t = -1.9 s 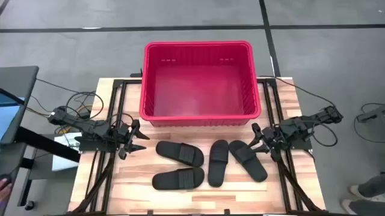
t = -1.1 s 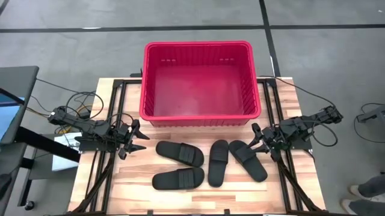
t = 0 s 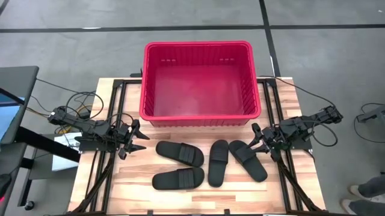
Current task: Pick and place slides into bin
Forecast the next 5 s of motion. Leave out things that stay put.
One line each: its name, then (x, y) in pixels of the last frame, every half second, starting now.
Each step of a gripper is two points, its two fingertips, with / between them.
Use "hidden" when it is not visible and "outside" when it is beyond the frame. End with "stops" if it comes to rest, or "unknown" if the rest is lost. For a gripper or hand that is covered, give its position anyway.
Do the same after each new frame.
robot's left gripper: (150, 140)/(146, 148) (150, 140)/(146, 148) (150, 137)/(148, 143) (142, 147)/(136, 152) (144, 151)/(138, 161) (149, 147)/(146, 156) (154, 147)/(151, 155) (158, 148)/(154, 153) (160, 148)/(154, 153) (163, 153)/(158, 158) (162, 148)/(158, 152)

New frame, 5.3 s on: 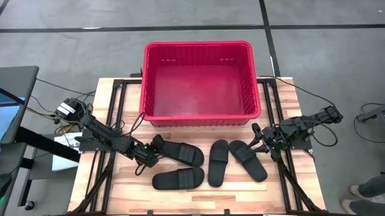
black slide sandal: (180, 154) (181, 152) (183, 154) (185, 144) (187, 129) (181, 91) (171, 60) (173, 56) (172, 65) (170, 71) (168, 76)
robot's left gripper: (161, 149)/(158, 152) (160, 150)/(159, 150) (161, 153)/(160, 154) (163, 148)/(162, 149) (163, 138)/(163, 140) (163, 110)/(164, 111) (158, 85)/(159, 87) (158, 79)/(159, 80) (161, 86)/(162, 87) (164, 90)/(165, 91) (163, 90)/(164, 91)

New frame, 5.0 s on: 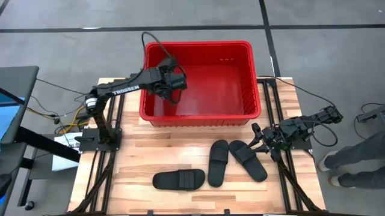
black slide sandal: (168, 76) (168, 82) (166, 85) (165, 84) (165, 83) (164, 84) (164, 87) stops
robot's left gripper: (163, 90)/(164, 91) (165, 95)/(166, 96) (163, 95)/(164, 96) (162, 93)/(163, 94) (164, 92)/(164, 93) (161, 95)/(161, 96) (160, 96)/(161, 98) (161, 97)/(162, 98) (160, 95)/(163, 100) (160, 96)/(164, 102) (164, 92)/(167, 98)

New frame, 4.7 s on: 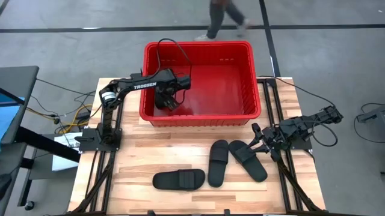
robot's left gripper: (160, 96)/(164, 102) (167, 87)/(171, 93) (169, 77)/(172, 84) (157, 78)/(160, 86) (145, 92)/(147, 100) (143, 124)/(142, 131) (139, 146)/(137, 152) (137, 158)/(134, 164) (136, 170)/(131, 177) (146, 167)/(140, 172) (149, 170)/(143, 172)

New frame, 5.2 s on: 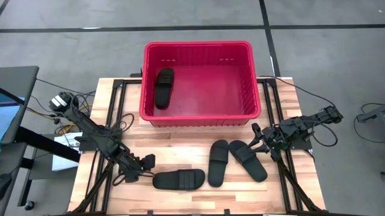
black slide sandal: (179, 180) (179, 180) (179, 180) (179, 180) (180, 179) (179, 179) (179, 178) (180, 174) (183, 172) (183, 170) (187, 168)
robot's left gripper: (150, 171)/(144, 172) (154, 178)/(148, 179) (155, 179)/(149, 179) (160, 179)/(154, 179) (159, 180)/(153, 181) (156, 179)/(154, 179) (155, 179)/(155, 179) (156, 176)/(156, 176) (160, 180)/(160, 180) (158, 182)/(158, 182) (163, 186)/(163, 186)

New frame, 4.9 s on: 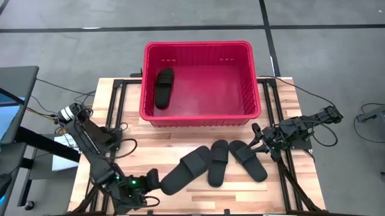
black slide sandal: (186, 170) (190, 158) (192, 134) (190, 112) (188, 90) (186, 73) (186, 66) (184, 69) (182, 72) (181, 79) (181, 83)
robot's left gripper: (162, 186)/(162, 186) (166, 180)/(166, 180) (173, 161)/(173, 161) (177, 136)/(177, 136) (179, 111)/(179, 111) (178, 90)/(178, 90) (179, 82)/(179, 82) (181, 80)/(181, 80) (180, 81)/(180, 81) (179, 90)/(179, 90) (178, 95)/(178, 95)

